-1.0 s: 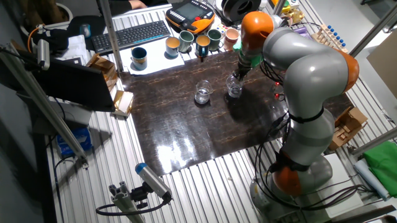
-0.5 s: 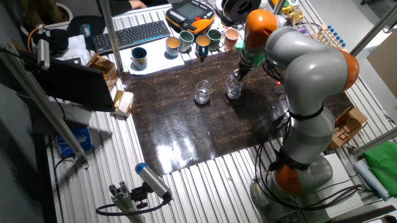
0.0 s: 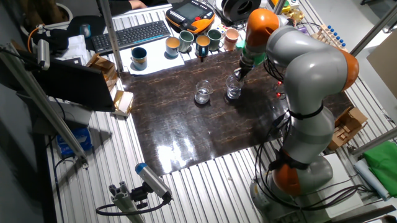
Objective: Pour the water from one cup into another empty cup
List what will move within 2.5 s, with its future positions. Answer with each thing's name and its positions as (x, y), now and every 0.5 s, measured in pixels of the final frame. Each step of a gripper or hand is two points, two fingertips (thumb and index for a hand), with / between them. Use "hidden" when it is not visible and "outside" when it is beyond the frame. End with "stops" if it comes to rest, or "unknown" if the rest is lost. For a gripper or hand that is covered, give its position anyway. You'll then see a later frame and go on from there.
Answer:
human hand: (142, 5)/(146, 7) (142, 5)/(146, 7) (142, 5)/(146, 7) (142, 5)/(147, 7) (144, 5)/(148, 7) (150, 4)/(148, 7)
gripper: (237, 80)/(238, 80) (238, 80)/(238, 80) (238, 80)/(239, 79) (239, 76)/(242, 74) (236, 70)/(237, 69) (229, 68)/(229, 68)

